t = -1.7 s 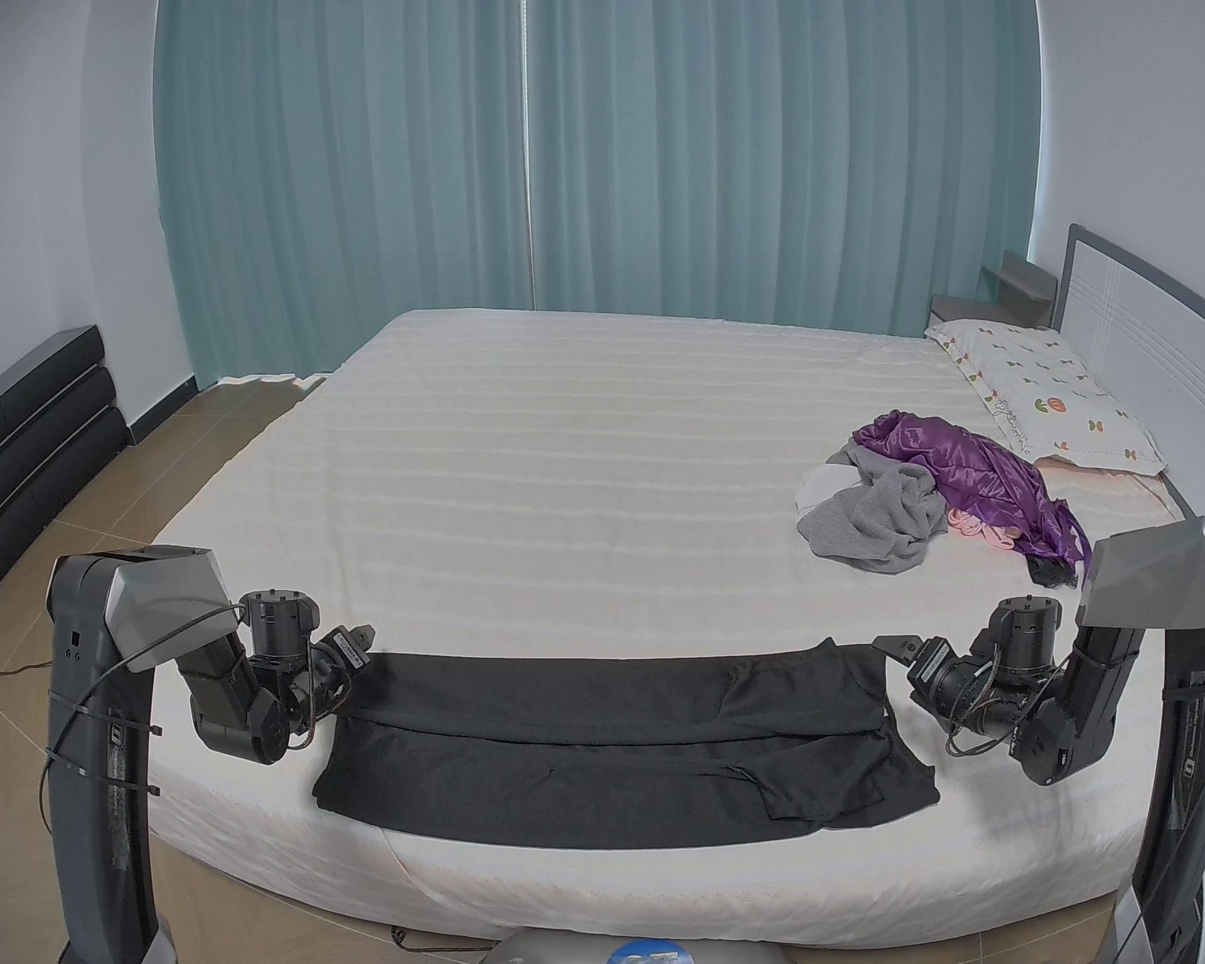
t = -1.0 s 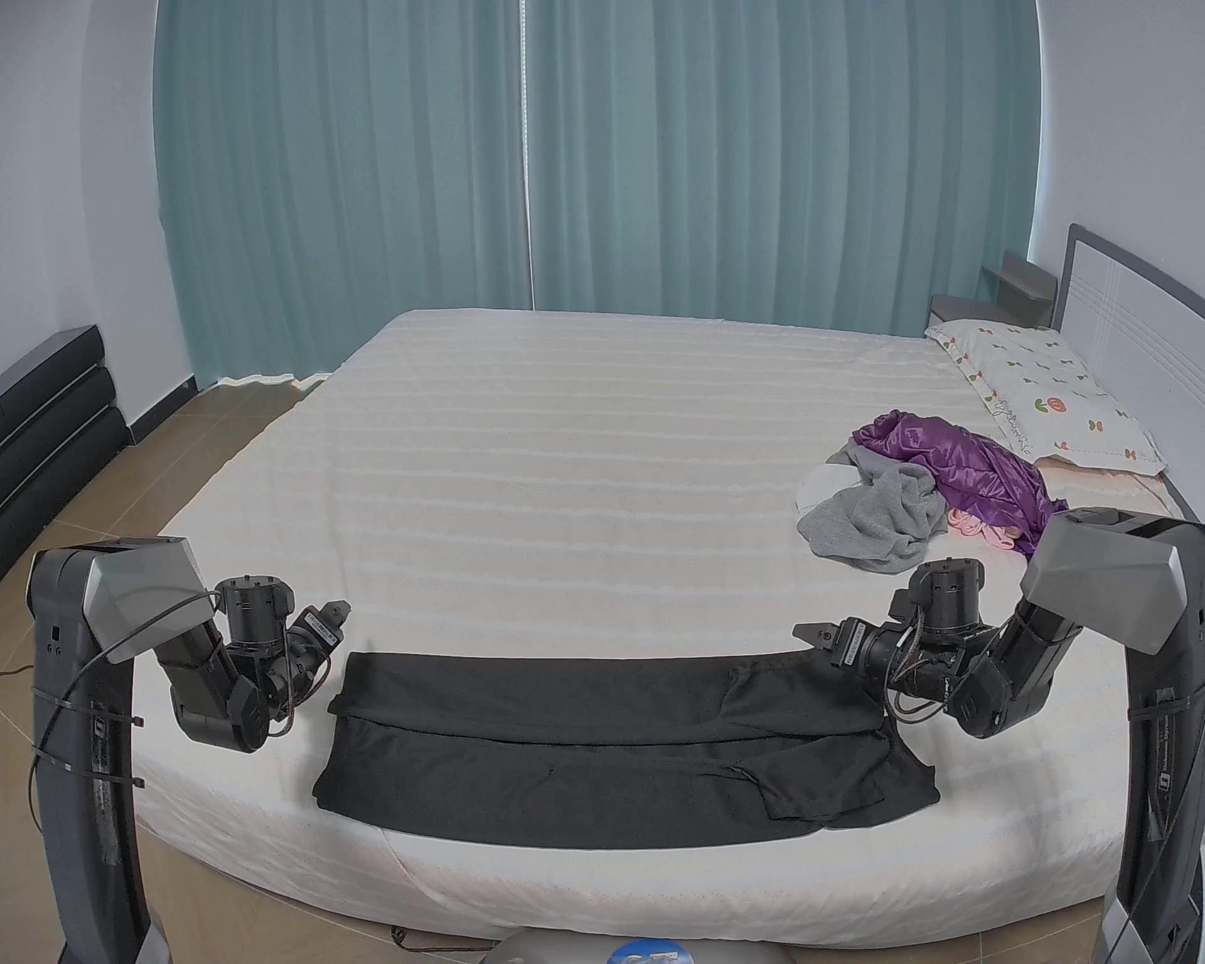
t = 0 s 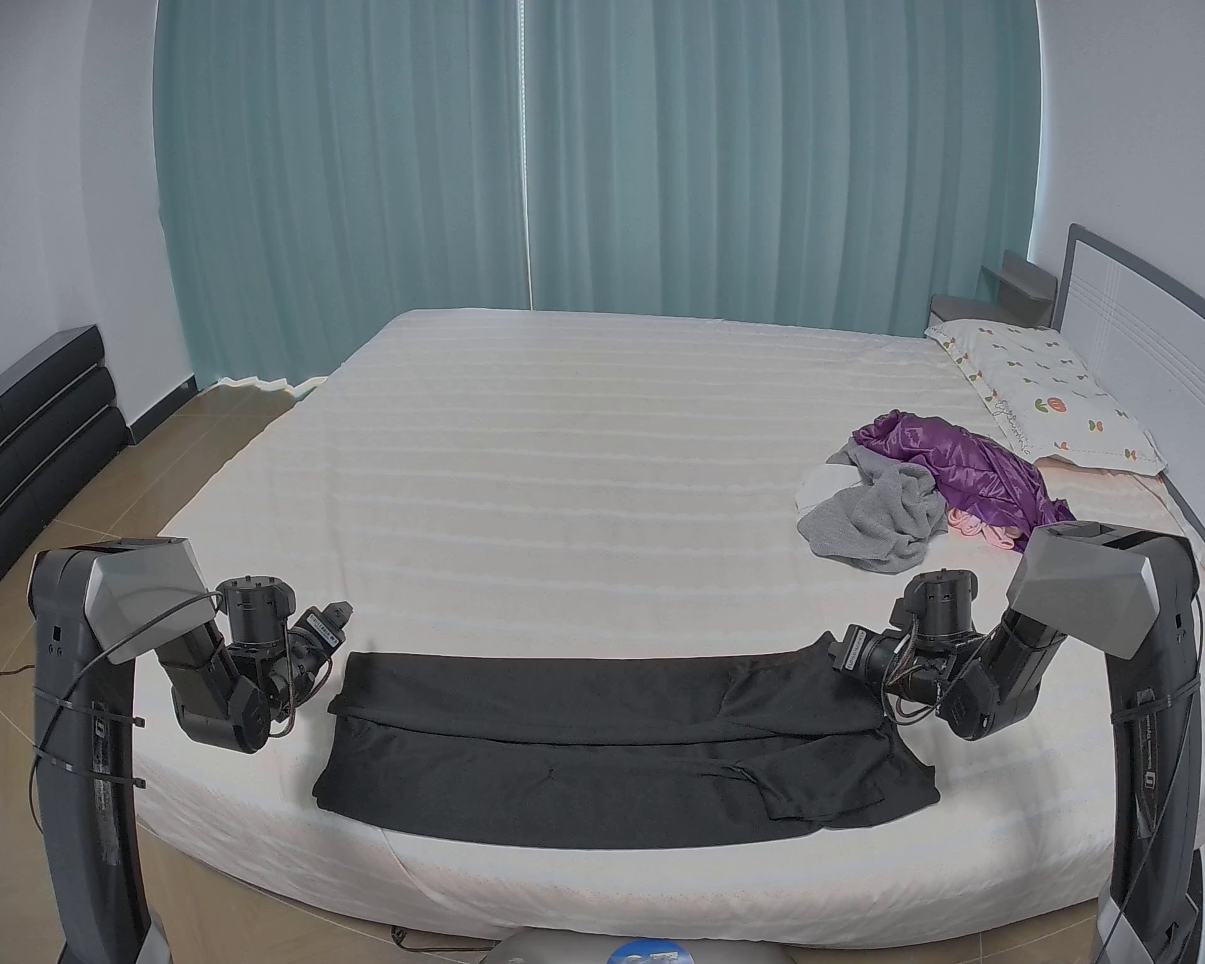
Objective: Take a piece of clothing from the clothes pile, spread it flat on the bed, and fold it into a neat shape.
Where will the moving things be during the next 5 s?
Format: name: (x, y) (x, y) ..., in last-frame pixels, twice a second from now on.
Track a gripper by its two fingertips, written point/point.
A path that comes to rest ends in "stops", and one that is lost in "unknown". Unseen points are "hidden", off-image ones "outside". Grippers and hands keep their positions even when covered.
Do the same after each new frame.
robot's right gripper: (834, 649)/(837, 650) (840, 648)/(843, 650) (797, 610)/(856, 634) (722, 645)/(792, 652) (701, 660)/(775, 656) (737, 657)/(743, 656) (733, 650)/(737, 650) (718, 621)/(791, 631) (785, 616)/(849, 637) (809, 640)/(830, 646) (829, 638)/(832, 640)

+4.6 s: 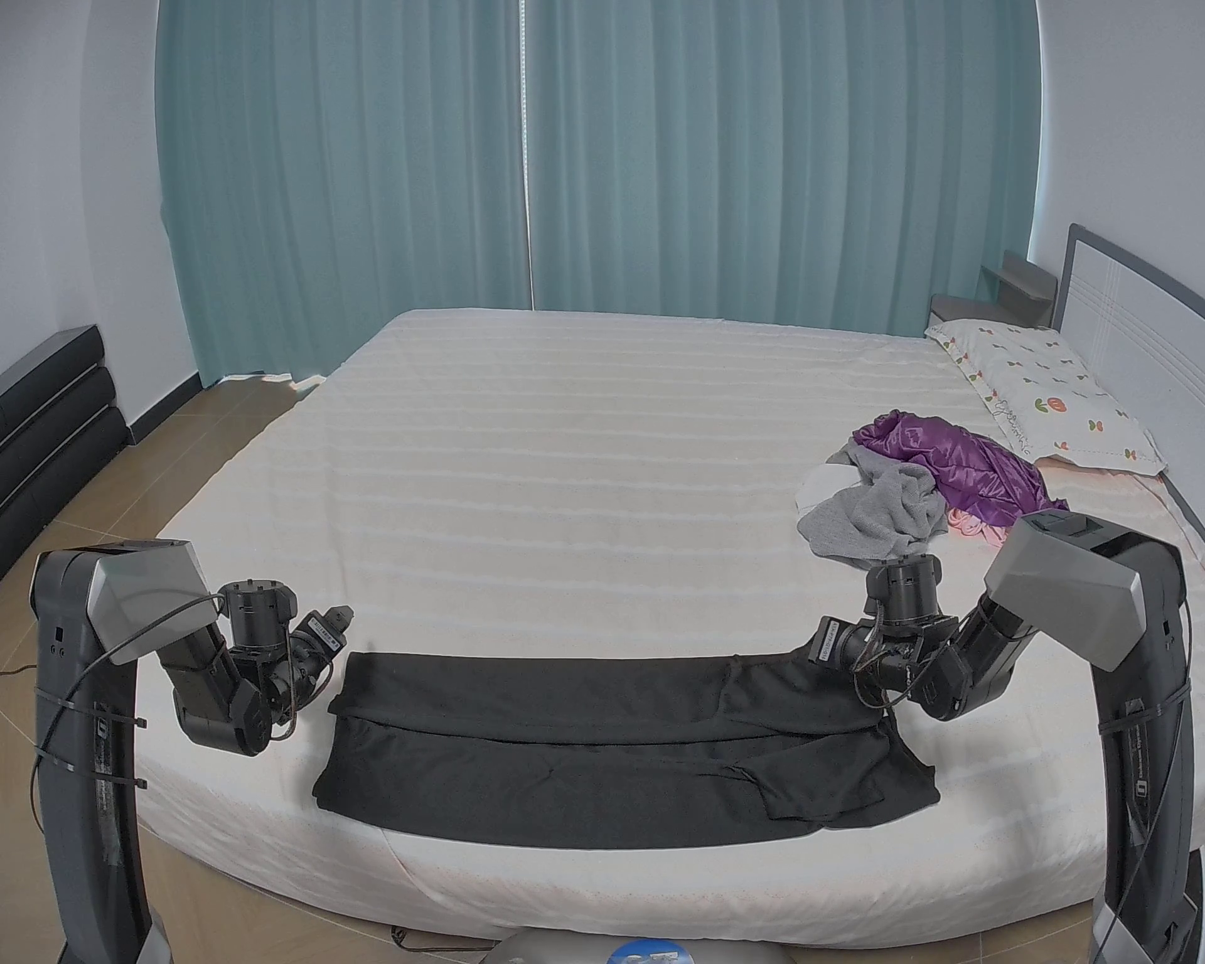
black trousers: (631, 746) (630, 736) (629, 726) (629, 715) (627, 707) (628, 719) (631, 742) stops
robot's left gripper: (302, 661)/(346, 611) (302, 661)/(346, 611) (296, 662)/(340, 611) (300, 713)/(349, 662) (307, 733)/(357, 683) (308, 721)/(354, 667) (317, 694)/(368, 647) (332, 699)/(391, 668) (337, 710)/(391, 684) (360, 695)/(364, 693) (358, 695)/(363, 693)
robot's right gripper: (820, 641)/(826, 643) (829, 638)/(834, 640) (810, 622)/(867, 654) (849, 667)/(890, 713) (864, 698)/(893, 755) (862, 703)/(892, 759) stops

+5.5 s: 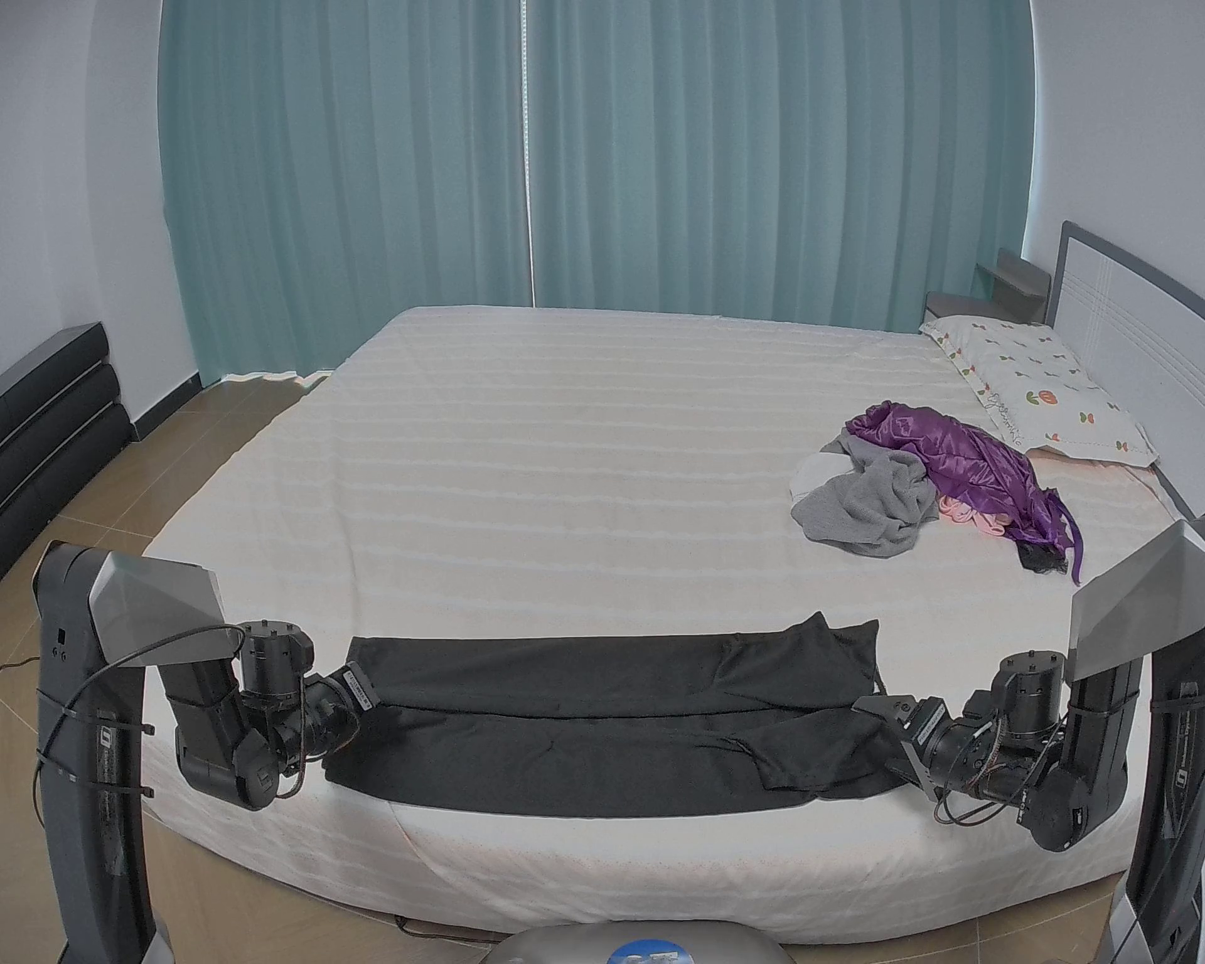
black trousers: (627, 719) (612, 720) (592, 722) (551, 724) (503, 725) (471, 730) (458, 734) (458, 730) (460, 718) (488, 710) (556, 712)
robot's left gripper: (360, 682)/(364, 679) (365, 666)/(369, 663) (373, 644)/(377, 641) (413, 635)/(418, 632) (482, 626)/(487, 623) (525, 647)/(531, 645) (489, 678)/(568, 645) (419, 690)/(476, 629) (390, 698)/(438, 633) (386, 705)/(427, 635) (387, 711)/(428, 643)

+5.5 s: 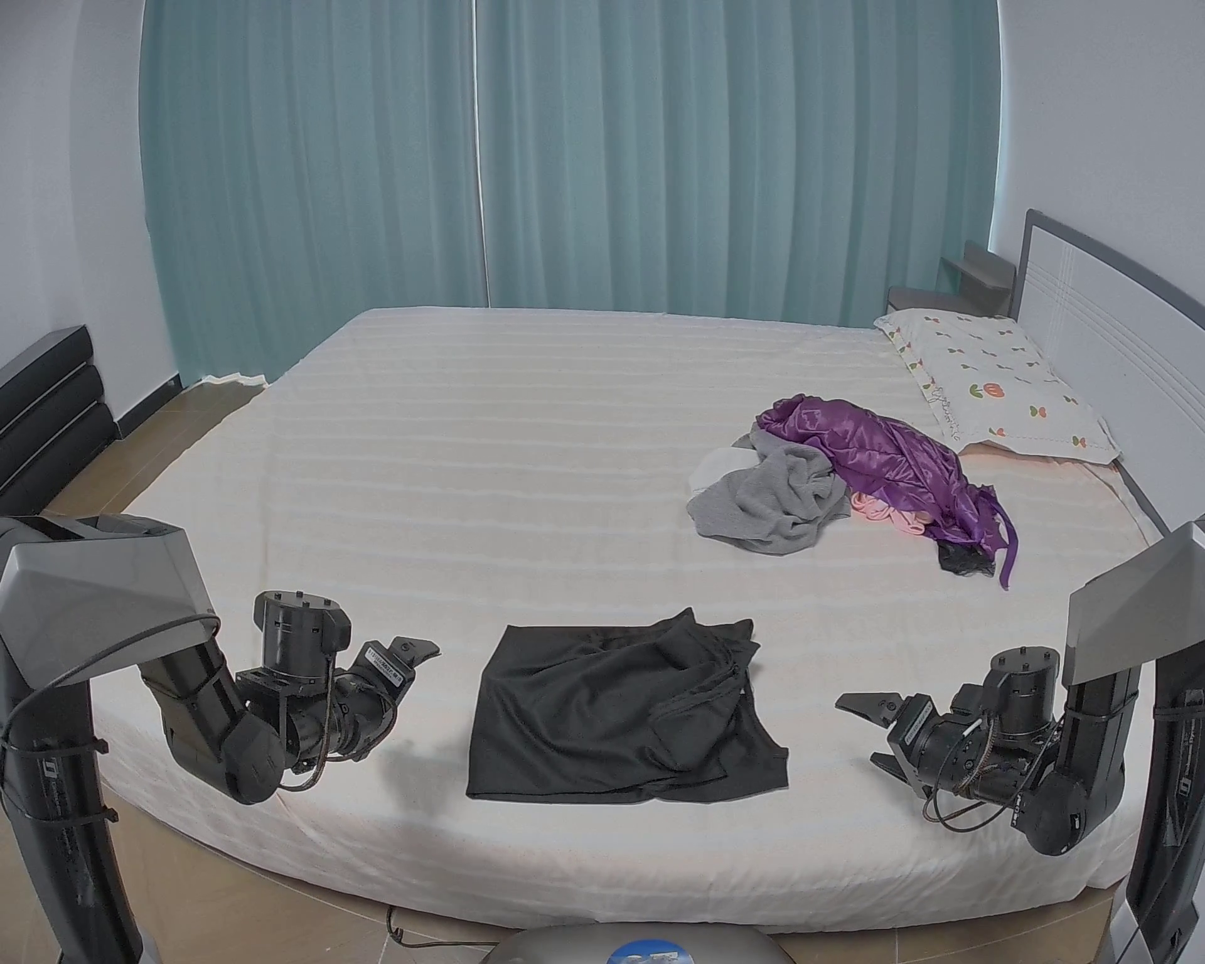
black trousers: (623, 714) (687, 715) (693, 747) stops
robot's right gripper: (842, 702)/(875, 756) (833, 704)/(871, 755) (771, 723)/(826, 759) (733, 744)/(812, 756) (757, 763)/(843, 761) (842, 801)/(924, 796) (813, 768)/(877, 775) (847, 787)/(850, 788) (852, 788)/(860, 788) (784, 758)/(845, 771) (822, 789)/(826, 790)

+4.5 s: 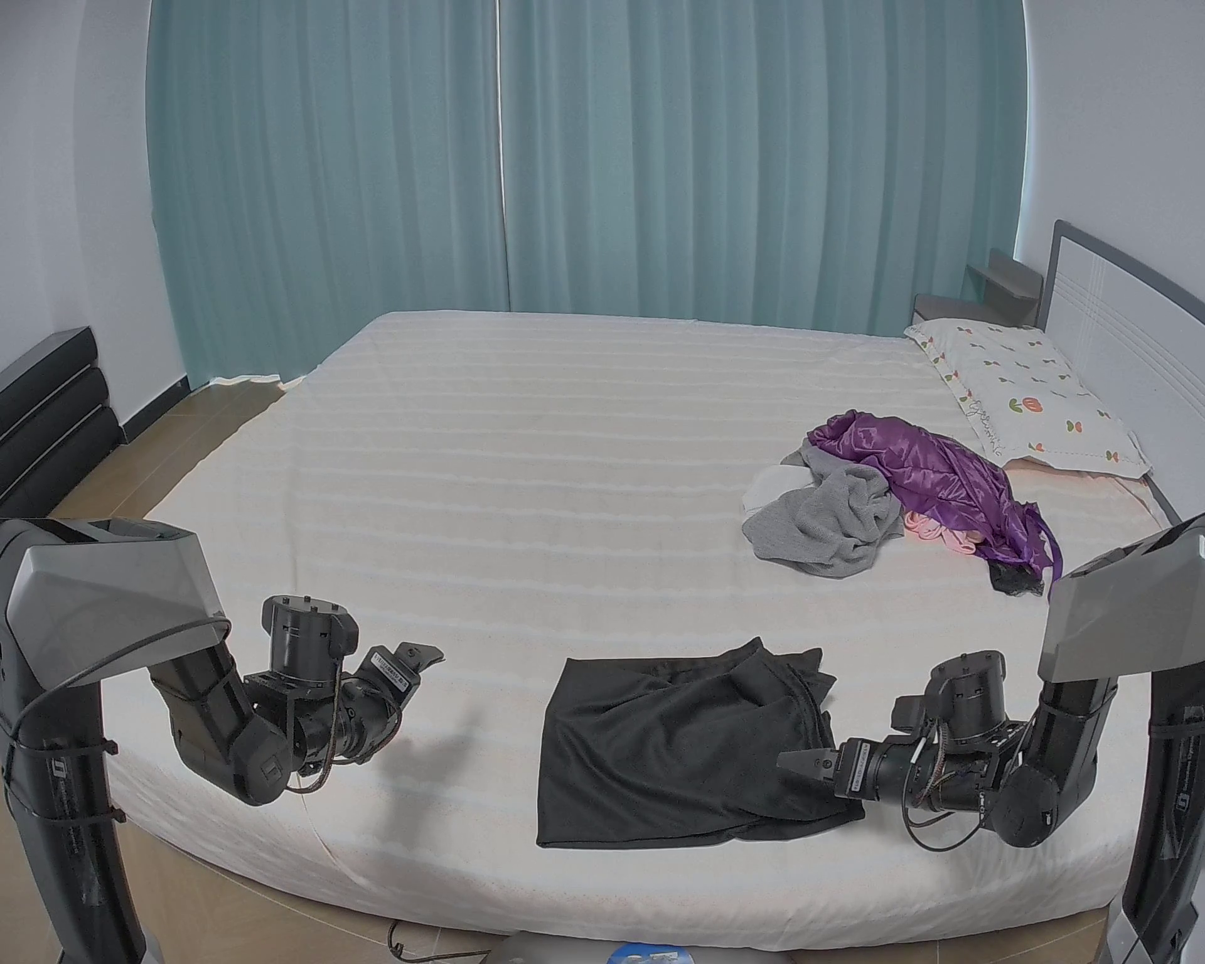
robot's right gripper: (784, 758)/(845, 771) (822, 789)/(826, 790) (849, 798)/(858, 799) (801, 711)/(859, 731) (757, 620)/(807, 656) (764, 644)/(797, 668) (807, 643)/(810, 645) (829, 648)/(831, 650) (833, 653)/(837, 657) (827, 681)/(877, 717) (809, 781)/(866, 789)

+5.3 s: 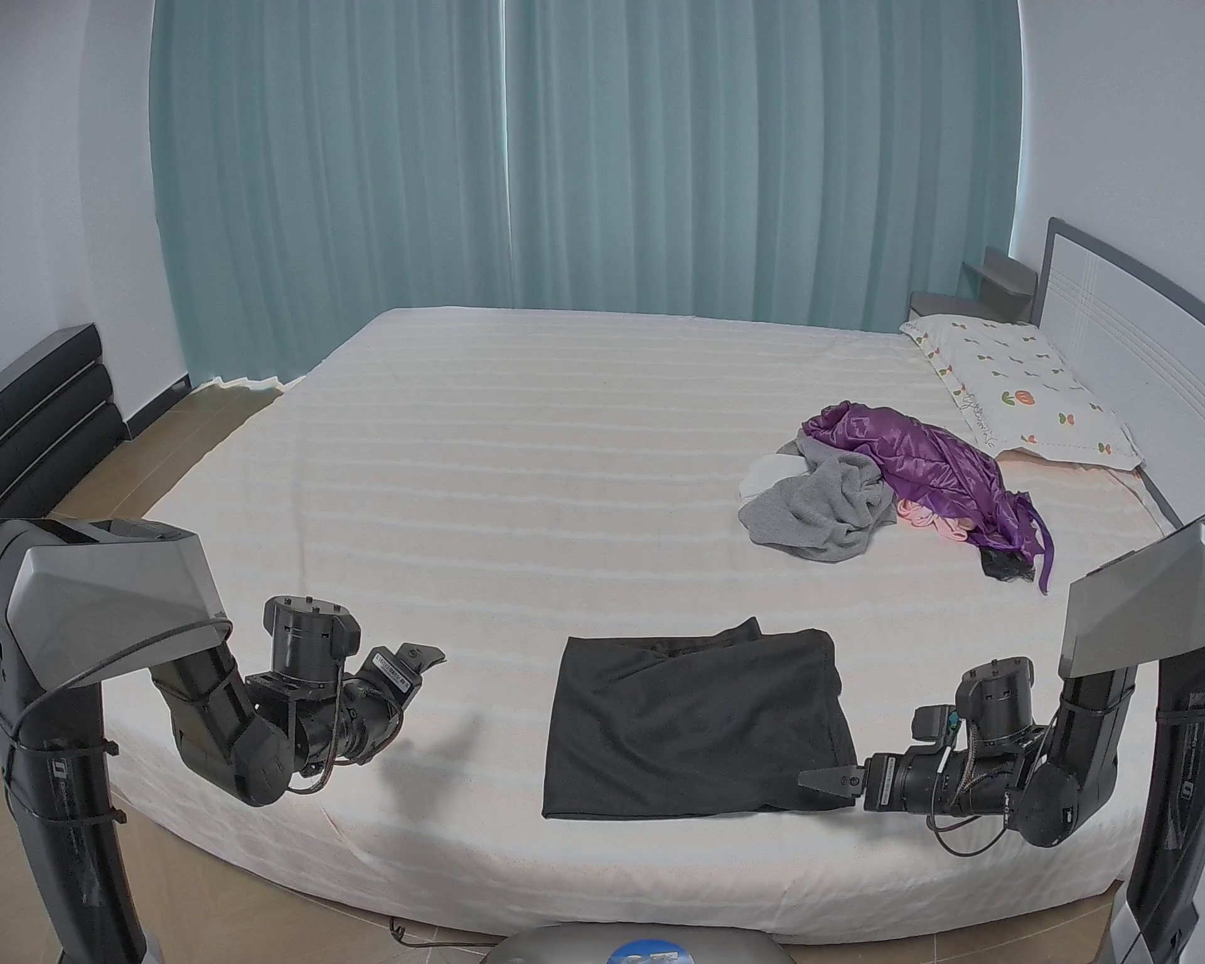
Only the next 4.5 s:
black trousers: (697, 723) (697, 721) (697, 719) (698, 719) (699, 719) (699, 719) (699, 719) (697, 719) (680, 721) (637, 730)
robot's left gripper: (393, 719)/(438, 654) (393, 719)/(438, 654) (393, 719)/(438, 654) (393, 719)/(438, 654) (393, 719)/(437, 654) (393, 719)/(437, 654) (393, 719)/(437, 654) (393, 719)/(437, 654) (411, 728)/(459, 664) (449, 711)/(512, 661)
robot's right gripper: (805, 777)/(862, 781) (830, 777)/(843, 778) (859, 781)/(862, 781) (828, 747)/(883, 756) (803, 648)/(849, 681) (798, 626)/(824, 650) (827, 631)/(829, 633) (816, 608)/(852, 654) (834, 617)/(869, 665) (826, 625)/(863, 671)

